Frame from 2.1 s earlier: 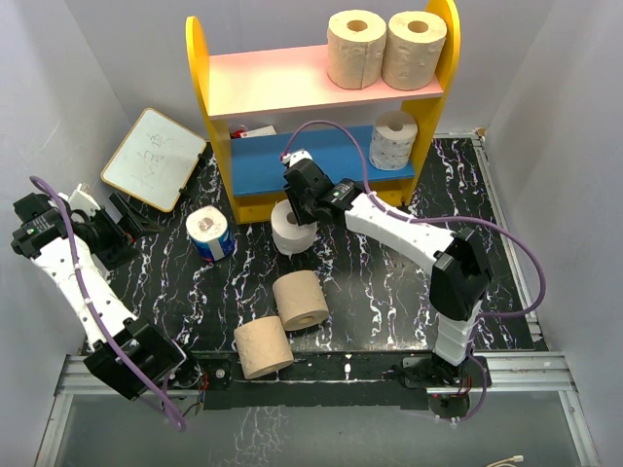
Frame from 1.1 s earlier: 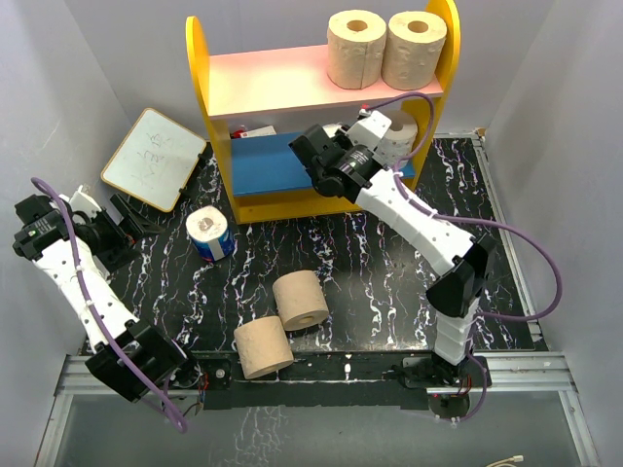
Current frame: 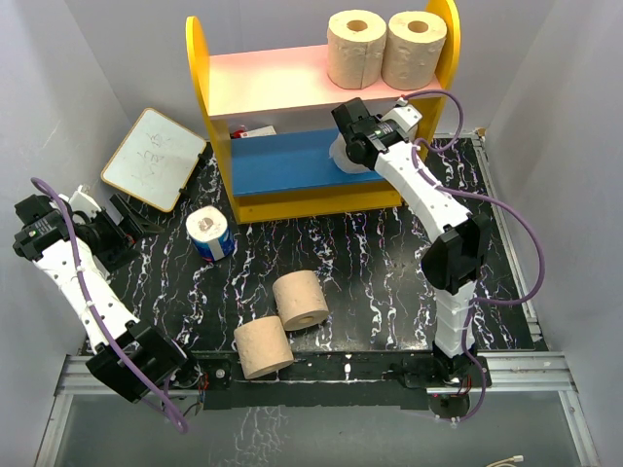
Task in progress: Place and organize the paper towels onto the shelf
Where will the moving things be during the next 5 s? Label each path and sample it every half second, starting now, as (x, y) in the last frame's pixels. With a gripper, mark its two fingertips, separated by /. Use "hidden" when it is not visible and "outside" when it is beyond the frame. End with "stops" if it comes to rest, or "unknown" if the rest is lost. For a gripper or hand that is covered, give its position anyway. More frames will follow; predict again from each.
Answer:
brown paper roll: (301, 300) (301, 300) (301, 300) (301, 300) (301, 300) (301, 300) (296, 284) (295, 247) (301, 231) (295, 201) (291, 147)
robot's right gripper: (369, 148)/(377, 156) (371, 143)/(395, 163) (340, 189)/(376, 177) (347, 290)/(352, 253) (311, 319)/(307, 278) (305, 314)/(303, 275) (302, 289)/(302, 286) (303, 247)/(305, 243) (304, 236)/(307, 235) (312, 207)/(314, 209) (309, 136)/(312, 137)

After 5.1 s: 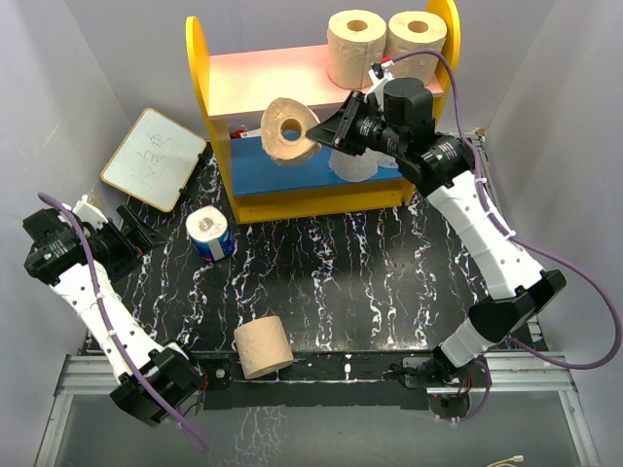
brown paper roll: (291, 131) (287, 121) (289, 89) (295, 76) (295, 68) stops
robot's right gripper: (310, 132)/(313, 134) (308, 109)/(311, 111) (314, 72)/(316, 75) (327, 56)/(329, 59) (321, 55)/(324, 58) (316, 26)/(338, 54) (309, 198)/(312, 168) (296, 309)/(294, 268) (289, 380)/(266, 342) (271, 383)/(253, 344) (255, 351)/(254, 348)

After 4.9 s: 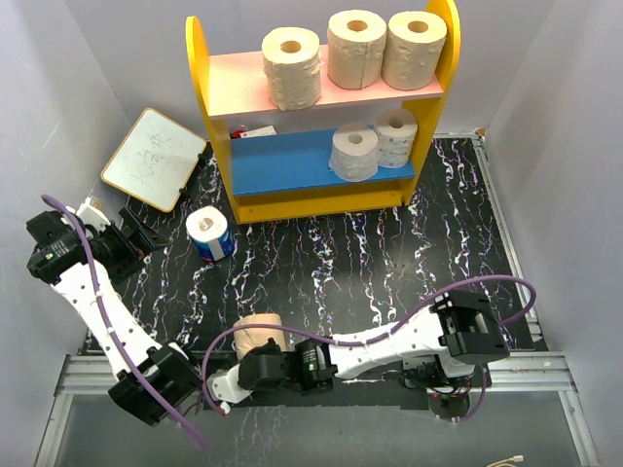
brown paper roll: (260, 341) (268, 295) (268, 284) (274, 266) (275, 222) (251, 149) (230, 118) (237, 84) (239, 73) (236, 69) (236, 69)
robot's right gripper: (255, 353)/(254, 350) (260, 299)/(260, 295) (275, 260)/(277, 258) (283, 245)/(286, 244) (298, 194)/(302, 194) (273, 132)/(276, 134) (248, 108)/(252, 110) (263, 76)/(267, 79) (261, 71)/(265, 73) (253, 46)/(280, 61) (224, 133)/(248, 96)

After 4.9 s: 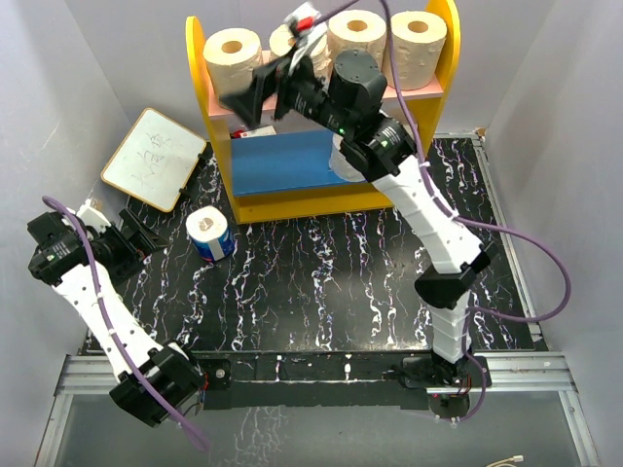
blue-wrapped paper roll: (210, 233) (210, 233) (210, 233) (210, 233) (210, 233) (211, 233) (211, 232) (212, 232) (214, 230) (238, 240) (237, 240)
robot's left gripper: (144, 264)/(168, 242) (137, 246)/(162, 225) (173, 229)/(207, 232) (181, 228)/(213, 244) (204, 229)/(230, 246) (210, 229)/(233, 246) (205, 218)/(229, 237) (209, 226)/(224, 238) (216, 227)/(218, 229) (226, 193)/(227, 194) (230, 210)/(243, 230)
robot's right gripper: (220, 96)/(253, 71) (316, 258)/(324, 222) (397, 238)/(430, 219) (419, 235)/(454, 226) (417, 237)/(450, 229) stops

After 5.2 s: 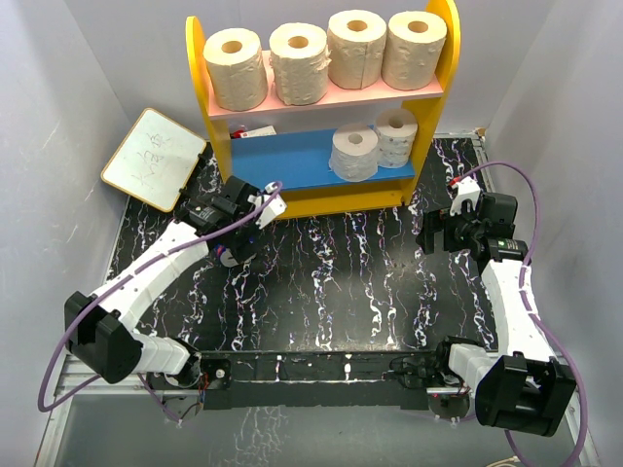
blue-wrapped paper roll: (236, 240) (233, 238) (229, 233) (241, 231) (265, 215) (279, 178) (282, 152) (275, 142) (274, 145) (276, 152) (276, 152)
robot's left gripper: (224, 222)/(244, 250) (225, 232)/(243, 259) (229, 233)/(240, 251) (232, 240)/(233, 242) (263, 207)/(266, 209) (258, 195)/(260, 194) (272, 166)/(273, 163) (264, 144)/(265, 141) (269, 156)/(270, 153) (270, 179)/(276, 144) (279, 177)/(293, 144)
robot's right gripper: (417, 238)/(451, 230) (417, 238)/(451, 230) (417, 238)/(451, 231) (417, 238)/(451, 231) (417, 238)/(451, 231) (422, 238)/(456, 232) (426, 237)/(460, 232) (425, 237)/(459, 232) (425, 237)/(459, 232) (425, 237)/(459, 232) (430, 231)/(465, 229)

